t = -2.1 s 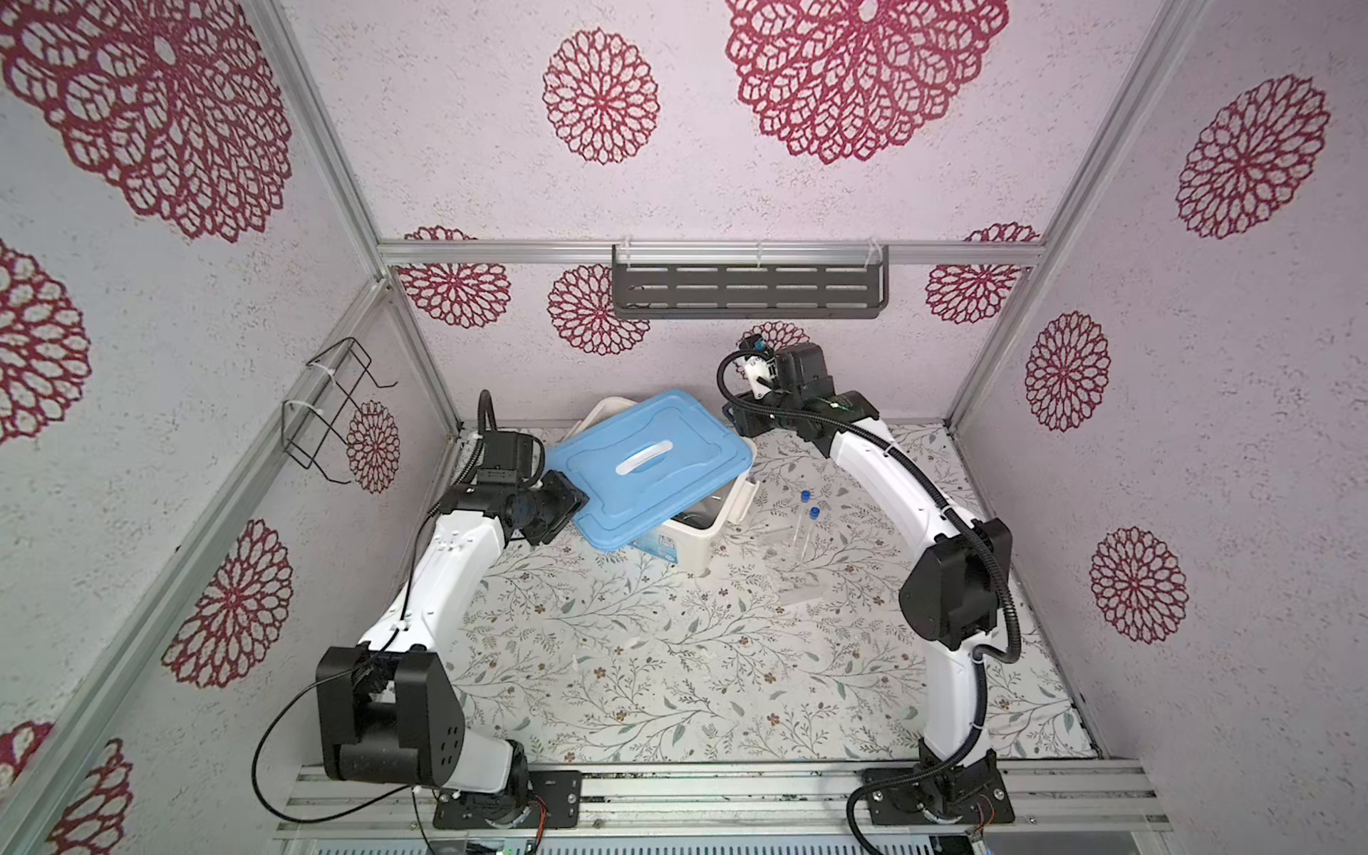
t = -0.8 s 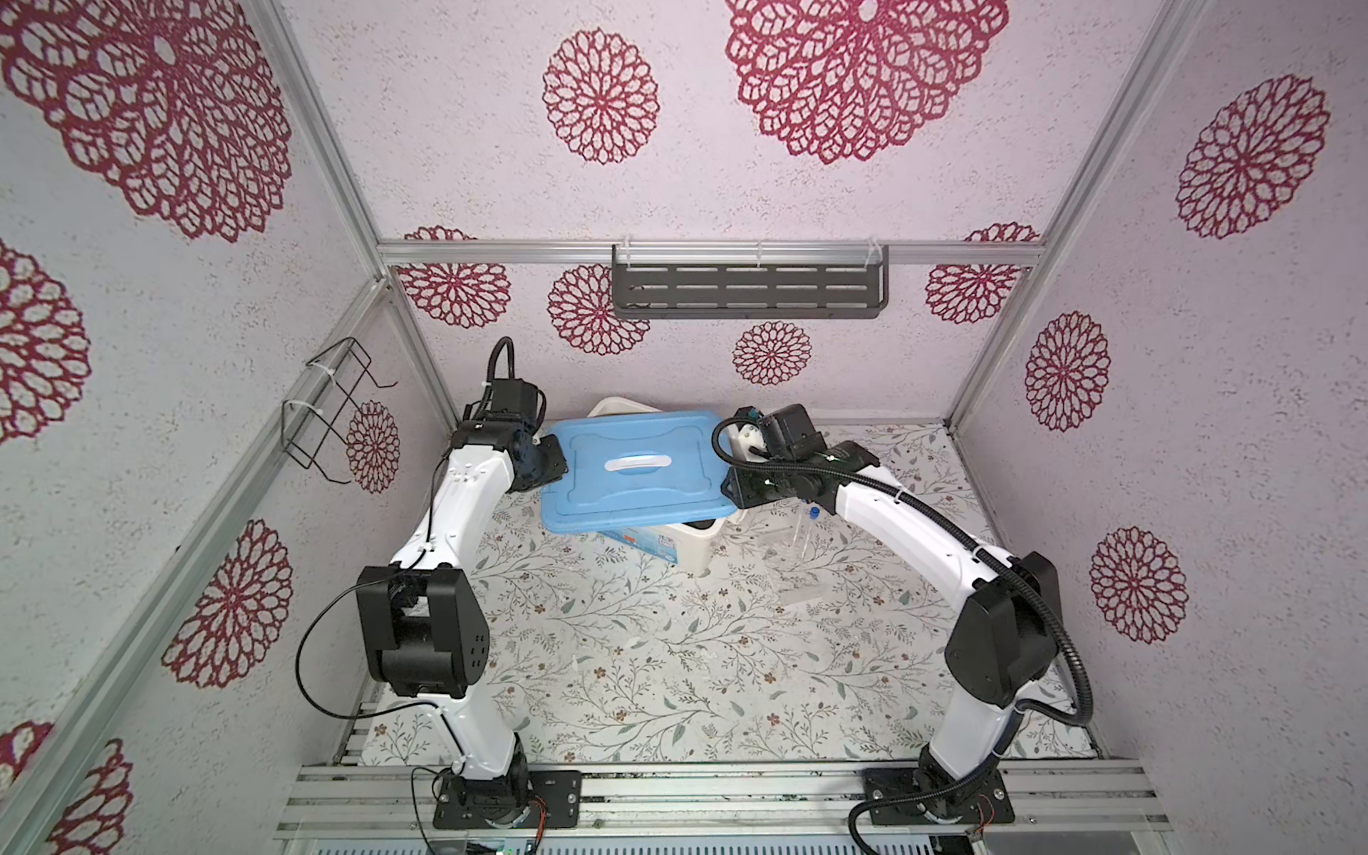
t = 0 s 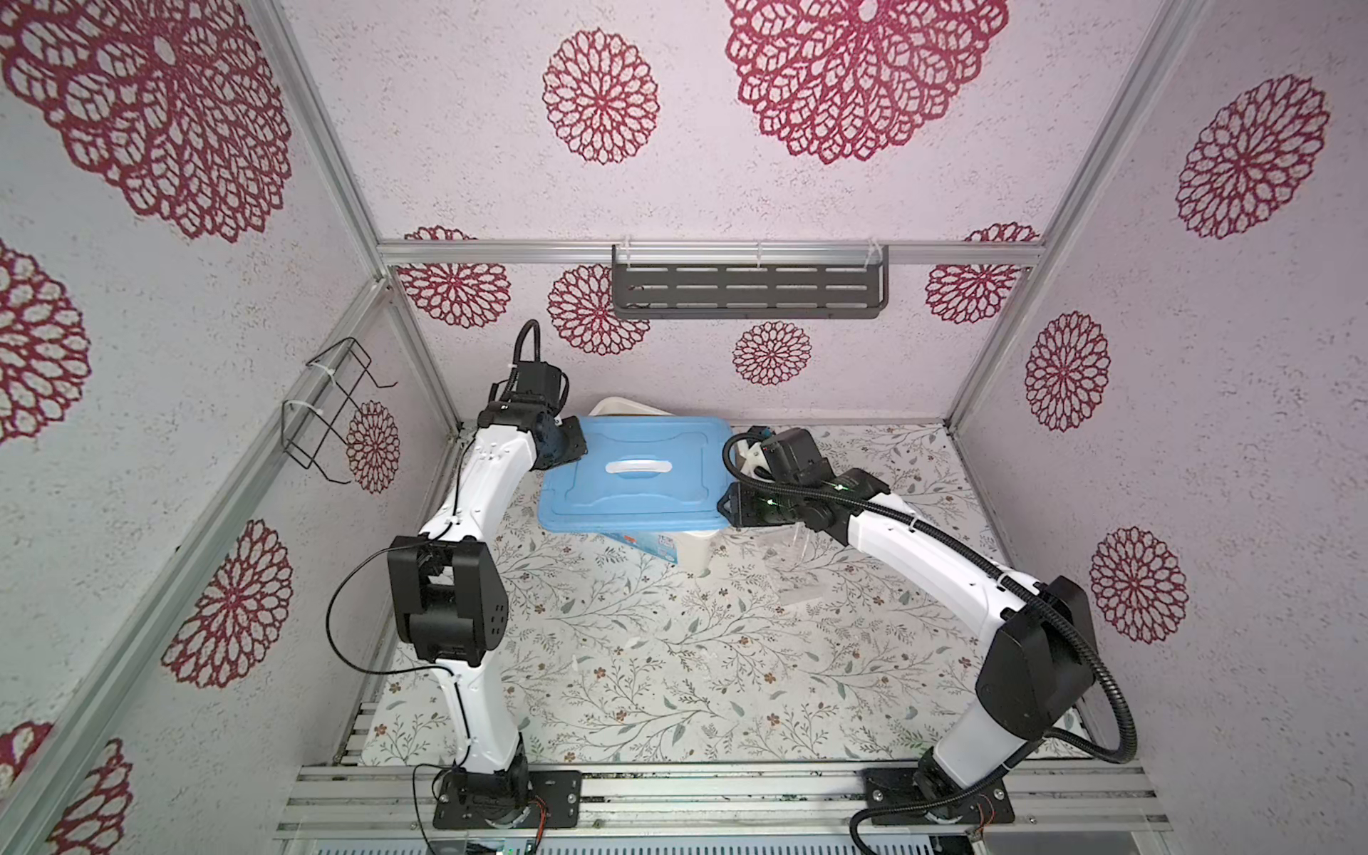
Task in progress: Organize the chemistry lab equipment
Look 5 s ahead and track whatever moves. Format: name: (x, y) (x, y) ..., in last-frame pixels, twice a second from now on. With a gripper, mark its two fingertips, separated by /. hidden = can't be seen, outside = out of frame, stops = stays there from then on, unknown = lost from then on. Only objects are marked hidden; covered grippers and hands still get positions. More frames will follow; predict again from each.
robot's left gripper: (558, 453)/(571, 449) (567, 434)/(580, 430) (581, 420)/(595, 416) (599, 418)/(612, 412) (596, 420)/(619, 408) (533, 423)/(562, 406) (538, 460)/(556, 451) (552, 458)/(566, 450) (555, 457)/(572, 448) (562, 444)/(582, 432) (574, 432)/(594, 419)
robot's right gripper: (718, 507)/(738, 507) (723, 502)/(746, 504) (718, 491)/(745, 497) (715, 491)/(747, 501) (716, 488)/(746, 499) (719, 484)/(749, 494) (718, 484)/(748, 493) (711, 484)/(741, 495) (719, 486)/(746, 497) (727, 485)/(751, 496) (733, 480)/(759, 492)

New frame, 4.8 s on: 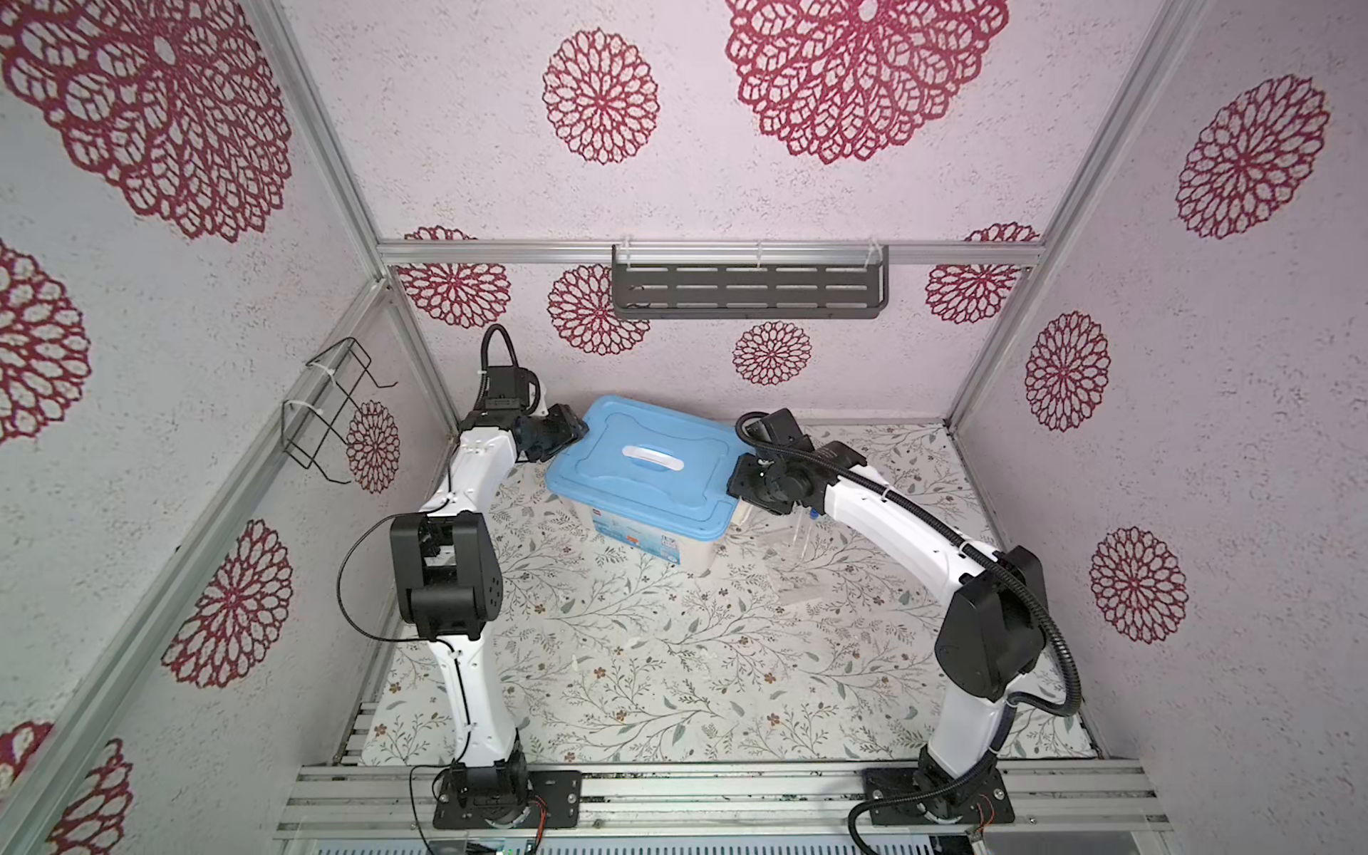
robot's left gripper: (565, 441)/(585, 428) (580, 431)/(600, 419) (562, 455)/(583, 443) (554, 501)/(576, 486) (545, 545)/(575, 524) (527, 557)/(557, 525) (537, 534)/(567, 499) (552, 516)/(574, 488) (551, 507)/(568, 485) (552, 503)/(574, 488) (555, 503)/(580, 487)
robot's right gripper: (732, 482)/(757, 493) (739, 478)/(764, 489) (737, 474)/(761, 483) (738, 472)/(753, 475) (724, 467)/(739, 467) (709, 464)/(734, 459) (716, 456)/(760, 455) (711, 470)/(750, 476) (709, 471)/(735, 482) (711, 471)/(739, 473) (713, 471)/(741, 466)

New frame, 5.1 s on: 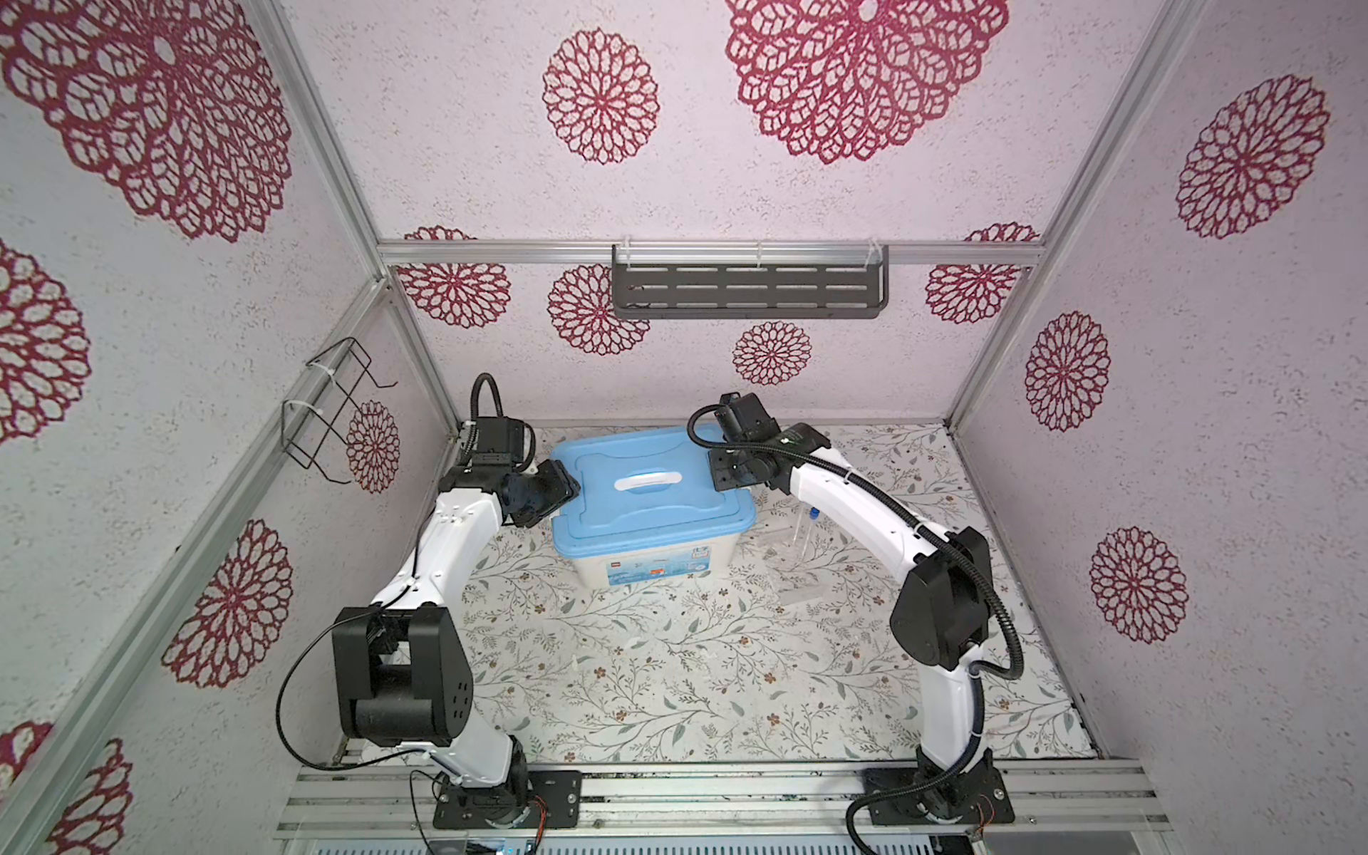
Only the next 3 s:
robot's left gripper: (555, 504)/(580, 486) (543, 510)/(583, 480) (470, 475)/(520, 446) (468, 546)/(522, 525) (475, 567)/(527, 551) (471, 548)/(523, 535) (471, 526)/(523, 514)
robot's right gripper: (712, 472)/(740, 466) (700, 470)/(736, 464) (710, 438)/(762, 429) (853, 461)/(918, 455) (875, 565)/(932, 568) (868, 553)/(920, 554) (882, 543)/(936, 550)

